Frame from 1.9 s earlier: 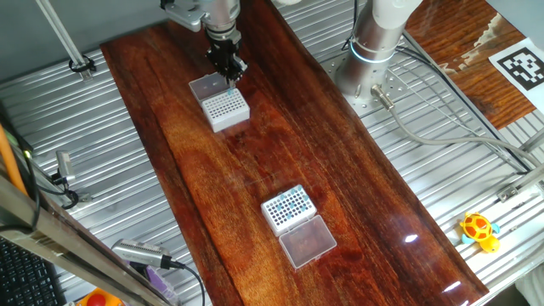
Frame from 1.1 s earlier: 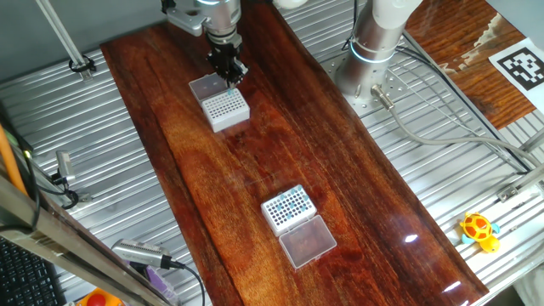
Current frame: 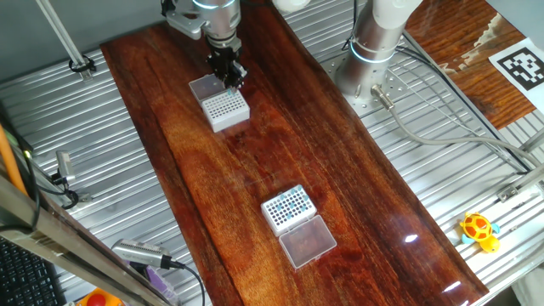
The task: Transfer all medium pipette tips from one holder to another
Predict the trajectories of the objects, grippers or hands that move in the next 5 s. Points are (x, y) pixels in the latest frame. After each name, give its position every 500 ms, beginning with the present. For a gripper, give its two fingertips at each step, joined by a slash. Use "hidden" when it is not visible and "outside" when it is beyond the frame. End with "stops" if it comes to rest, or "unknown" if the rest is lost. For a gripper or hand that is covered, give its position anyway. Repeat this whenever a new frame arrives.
gripper: (233, 91)/(228, 88) (238, 113)/(233, 109) (251, 137)/(246, 132) (250, 135)/(250, 135) (268, 165)/(266, 164) (282, 189)/(279, 186) (280, 191)/(279, 191) (280, 205)/(274, 201) (281, 208)/(275, 203) stops

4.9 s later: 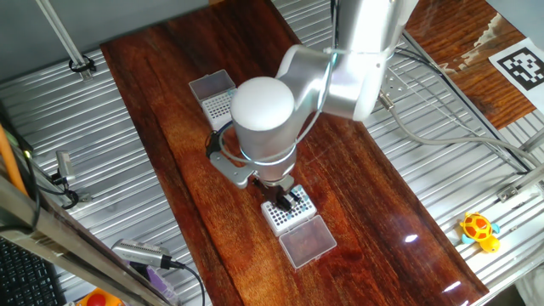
blue pipette tip: (280, 207) (282, 203) (279, 192) (274, 176) (269, 160) (266, 144) (262, 122) (256, 108) (247, 100) (238, 93) (234, 90)
gripper: (279, 206)/(278, 204) (282, 198)/(280, 196) (277, 184)/(276, 183) (271, 155)/(269, 155) (269, 155)/(268, 154) (269, 153)/(267, 152) (263, 115)/(261, 114) (259, 101)/(257, 100) (256, 100)/(254, 99) (238, 87)/(236, 86) (234, 82)/(233, 81)

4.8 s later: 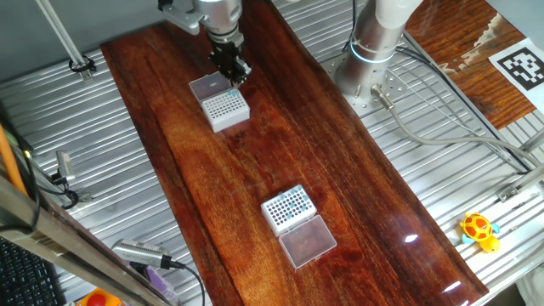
gripper: (236, 85)/(234, 84) (233, 82)/(231, 82) (232, 84)/(231, 83) (232, 84)/(230, 83) (232, 84)/(230, 83) (231, 84)/(230, 83) (233, 83)/(231, 83) (234, 85)/(233, 84) (234, 89)/(233, 88) (236, 90)/(231, 87) (240, 100)/(235, 97)

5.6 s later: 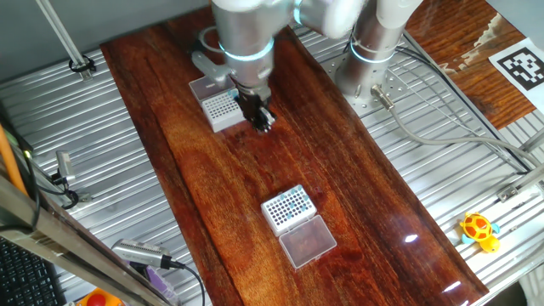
gripper: (261, 132)/(256, 127) (259, 130)/(259, 130) (262, 140)/(262, 140) (278, 179)/(272, 176) (281, 193)/(281, 193) (282, 196)/(278, 193) (283, 197)/(277, 193) (284, 196)/(278, 192) stops

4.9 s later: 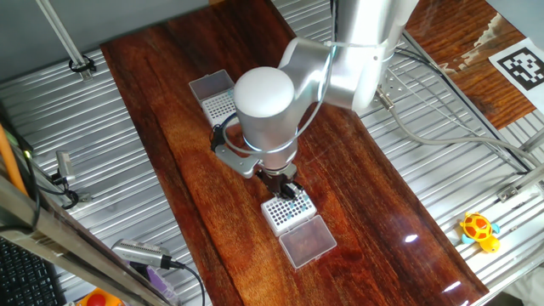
blue pipette tip: (280, 195) (283, 193) (277, 179) (270, 165) (267, 156) (262, 136) (256, 115) (249, 104) (240, 98) (231, 92) (232, 92)
gripper: (283, 197)/(280, 195) (284, 191)/(282, 190) (277, 177)/(275, 176) (271, 157)/(269, 157) (270, 159)/(268, 158) (263, 136)/(261, 134) (253, 104)/(251, 103) (252, 115)/(250, 114) (237, 94)/(235, 93) (230, 90)/(228, 90) (231, 90)/(230, 89)

